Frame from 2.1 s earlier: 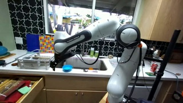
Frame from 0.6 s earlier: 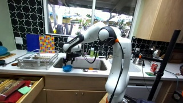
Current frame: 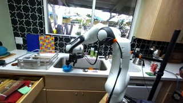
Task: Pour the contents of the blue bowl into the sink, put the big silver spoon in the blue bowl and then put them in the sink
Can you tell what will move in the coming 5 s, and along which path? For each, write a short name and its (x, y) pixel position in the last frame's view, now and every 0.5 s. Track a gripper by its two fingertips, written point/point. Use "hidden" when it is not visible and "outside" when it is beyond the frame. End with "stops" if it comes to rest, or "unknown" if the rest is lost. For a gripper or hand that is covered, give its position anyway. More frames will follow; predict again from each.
blue bowl: (67, 68) (67, 68) (67, 68) (69, 63) (72, 58) (74, 58) (77, 58) (78, 54) (78, 52) (80, 56) (77, 59)
gripper: (73, 66)/(68, 68) (72, 68)/(70, 68) (72, 66)/(71, 67) (74, 61)/(74, 61) (76, 58)/(76, 58) (78, 57)/(78, 57) (80, 56)/(80, 56) (80, 51)/(80, 51) (80, 47)/(79, 48) (83, 53)/(83, 53) (81, 56)/(81, 57)

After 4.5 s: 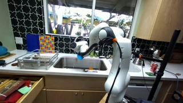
blue bowl: (80, 56) (77, 59) (75, 62) (73, 64) (71, 64) (70, 66) (71, 68) stops
gripper: (83, 52)/(82, 53) (81, 56)/(81, 56) (78, 60)/(78, 61) (77, 62)/(77, 62) (73, 63)/(73, 63) (74, 66)/(73, 66) (75, 68)/(74, 68) (75, 65)/(73, 66) (78, 63)/(75, 65) (78, 64)/(75, 65) (82, 64)/(80, 66)

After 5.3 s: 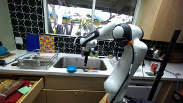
big silver spoon: (90, 71) (90, 71) (90, 71) (90, 71) (90, 71) (90, 71) (90, 71) (88, 68) (84, 63) (77, 65) (79, 70)
gripper: (86, 64)/(86, 66) (92, 66)/(92, 69) (92, 69)/(92, 72) (91, 70)/(91, 72) (91, 71)/(91, 71) (91, 71)/(91, 72) (91, 71)/(91, 72) (91, 69)/(91, 69) (86, 63)/(86, 63) (78, 64)/(78, 64) (77, 68)/(77, 68)

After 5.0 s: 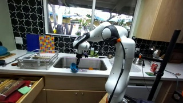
big silver spoon: (79, 70) (80, 70) (80, 70) (80, 70) (80, 70) (80, 70) (80, 70) (79, 69) (79, 67) (77, 65) (73, 66)
gripper: (77, 68)/(77, 68) (76, 67)/(76, 67) (79, 65)/(79, 66) (84, 64)/(84, 66) (83, 68)/(84, 71) (81, 68)/(81, 71) (81, 70)/(81, 71) (81, 70)/(81, 70) (80, 67)/(81, 68) (79, 65)/(79, 65) (75, 67)/(75, 67)

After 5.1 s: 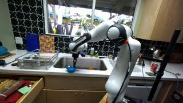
gripper: (74, 67)/(74, 67) (73, 67)/(73, 67) (73, 67)/(73, 67) (71, 66)/(71, 66) (71, 67)/(71, 68) (71, 67)/(71, 69) (72, 63)/(71, 66) (73, 62)/(72, 65) (75, 63)/(71, 65) (74, 65)/(71, 67) (72, 66)/(71, 67)

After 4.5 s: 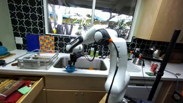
blue bowl: (70, 69) (69, 68) (68, 68) (67, 67) (69, 65) (74, 63) (75, 62) (79, 64) (82, 66) (83, 68) (84, 70)
big silver spoon: (71, 68) (71, 68) (71, 68) (71, 67) (73, 66) (76, 64) (78, 64) (81, 65) hidden hidden hidden
gripper: (74, 65)/(71, 67) (72, 66)/(71, 67) (72, 66)/(71, 67) (71, 65)/(71, 65) (73, 65)/(73, 65) (78, 63)/(78, 63) (79, 63)/(79, 63) (82, 64)/(82, 64) (87, 67)/(87, 67) (87, 69)/(87, 69) (87, 70)/(87, 70)

